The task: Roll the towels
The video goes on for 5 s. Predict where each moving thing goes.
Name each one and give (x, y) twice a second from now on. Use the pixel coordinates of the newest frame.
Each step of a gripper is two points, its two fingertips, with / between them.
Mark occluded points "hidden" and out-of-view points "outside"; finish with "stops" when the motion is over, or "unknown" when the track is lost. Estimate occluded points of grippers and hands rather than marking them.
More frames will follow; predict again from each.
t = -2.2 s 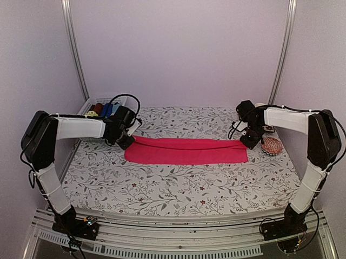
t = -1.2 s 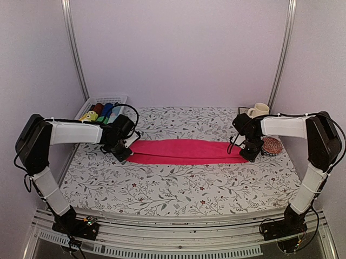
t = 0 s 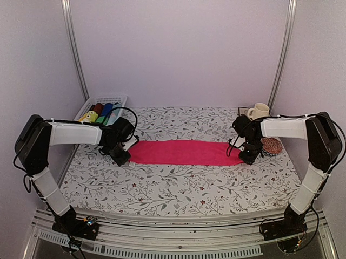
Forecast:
robot's left gripper: (118, 154)/(125, 162) (106, 135)/(121, 147) (117, 134)/(131, 138) (121, 142)/(132, 144) (122, 146)/(131, 149) (125, 145)/(130, 147) (122, 142)/(128, 144) (122, 142)/(127, 144) (120, 142)/(127, 144) (111, 141)/(128, 145) (113, 136)/(130, 141)
robot's right gripper: (247, 162)/(252, 154) (241, 145)/(254, 135) (241, 135)/(251, 137) (239, 141)/(248, 144) (241, 146)/(249, 148) (243, 145)/(246, 146) (245, 143)/(245, 143) (244, 135)/(245, 135) (243, 138)/(245, 138) (242, 140)/(249, 141) (250, 148)/(257, 148)

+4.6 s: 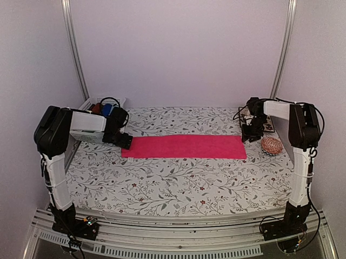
pink towel: (184, 147) (184, 147) (184, 147) (184, 147) (184, 147) (191, 146) (201, 145) (191, 144) (185, 144) (180, 144) (178, 145)
robot's left gripper: (112, 141)/(128, 145) (113, 136)/(130, 141) (122, 133)/(139, 141) (121, 131)/(138, 139) (118, 128)/(135, 136) (116, 130)/(133, 138) (114, 131)/(132, 140) (114, 128)/(131, 136) (109, 124)/(128, 131) (110, 127)/(128, 134) (110, 127)/(128, 134)
robot's right gripper: (243, 141)/(250, 141) (251, 148)/(259, 149) (241, 142)/(249, 145) (236, 145)/(243, 147) (238, 146)/(239, 146) (248, 142)/(249, 142) (251, 121)/(251, 122) (202, 127)/(203, 127) (181, 130)/(181, 130) (172, 130)/(173, 130) (166, 133)/(166, 133)

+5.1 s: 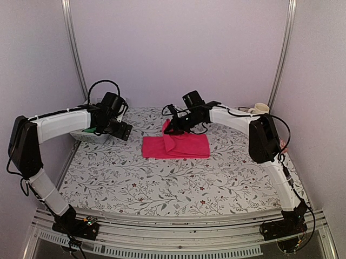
robot's left gripper: (110, 127)/(128, 134) (110, 129)/(128, 136) (115, 131)/(133, 137) (152, 127)/(166, 128) (154, 136)/(166, 137) (154, 138)/(164, 138) (154, 142)/(161, 142) (153, 142)/(159, 142) (155, 142)/(156, 142) (155, 134)/(155, 134) (152, 136)/(152, 136)
robot's right gripper: (165, 133)/(165, 133) (160, 135)/(162, 136) (161, 134)/(165, 135) (214, 110)/(221, 112) (215, 122)/(222, 123) (215, 122)/(222, 123) (215, 121)/(221, 123) (215, 121)/(221, 123) (214, 121)/(221, 123) stops

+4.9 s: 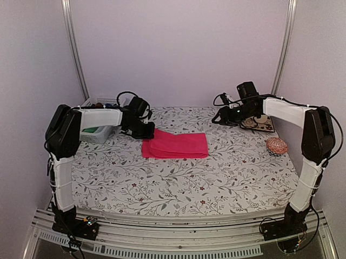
robot's left gripper: (152, 136)/(152, 136) (149, 136)/(150, 136) (147, 136)/(147, 136) (145, 141)/(146, 141) (135, 135)/(151, 139) (145, 139)/(152, 148) (148, 150)/(150, 155) (147, 153)/(148, 154) (147, 148)/(147, 149) (146, 147)/(148, 151) (148, 154)/(149, 158)
robot's right gripper: (212, 122)/(219, 123) (211, 124)/(218, 125) (210, 124)/(216, 126) (209, 125)/(216, 126) (209, 126)/(215, 127) (206, 125)/(213, 126) (206, 127)/(213, 128) (206, 128)/(212, 128) stops

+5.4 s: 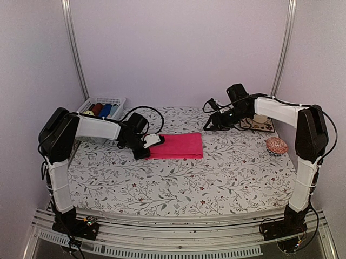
robot's left gripper: (148, 152)/(149, 156) (148, 147)/(150, 153) (148, 148)/(150, 153) (148, 152)/(150, 157) (148, 152)/(149, 157) (146, 151)/(148, 158) (142, 119)/(147, 127) (153, 126)/(159, 127) (147, 151)/(152, 150) (145, 153)/(150, 153) (143, 129)/(159, 132)
robot's right gripper: (204, 130)/(210, 130) (199, 137)/(205, 137) (192, 144)/(198, 143) (190, 150)/(197, 149) (193, 152)/(200, 150) (196, 154)/(200, 153) (192, 136)/(198, 135) (191, 131)/(196, 131) (189, 136)/(194, 137) (191, 136)/(196, 137) (193, 126)/(199, 126)

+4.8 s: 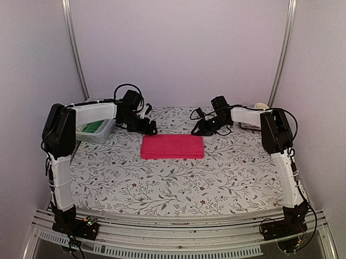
pink towel: (172, 147) (172, 147) (173, 147) (174, 145) (176, 141) (178, 141) stops
robot's left gripper: (142, 131)/(157, 134) (152, 151)/(167, 154) (155, 163)/(169, 164) (149, 150)/(163, 151) (158, 131)/(171, 134) (164, 130)/(175, 134) (163, 130)/(175, 134) (139, 101)/(151, 116) (171, 143)/(169, 163) (169, 149)/(167, 165) (169, 158)/(168, 162)
robot's right gripper: (192, 133)/(197, 134) (192, 121)/(197, 122) (192, 130)/(197, 131) (196, 140)/(201, 141) (190, 149)/(194, 149) (197, 146)/(203, 144) (204, 138)/(218, 131) (207, 137)/(219, 121) (202, 140)/(210, 121) (199, 146)/(207, 127) (200, 150)/(207, 130)

